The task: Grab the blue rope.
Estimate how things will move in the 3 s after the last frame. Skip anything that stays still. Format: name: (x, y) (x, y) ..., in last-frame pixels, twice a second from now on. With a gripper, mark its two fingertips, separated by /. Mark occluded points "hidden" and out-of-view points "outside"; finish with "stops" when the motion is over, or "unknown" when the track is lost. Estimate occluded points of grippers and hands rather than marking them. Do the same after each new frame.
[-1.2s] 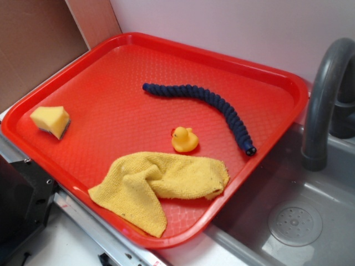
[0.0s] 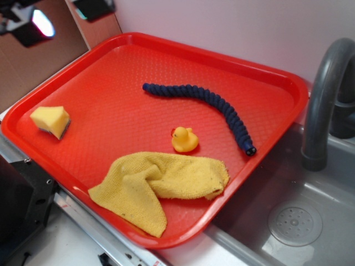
blue rope: (211, 98) (211, 98) (211, 98) (211, 98) (212, 99) (208, 106) (182, 91)
robot's right gripper: (57, 35)/(105, 12) (133, 72)/(175, 48) (177, 91)/(215, 68) (193, 104)/(230, 82) (202, 102)/(227, 87) (207, 103)/(221, 94) (180, 77)/(196, 72)

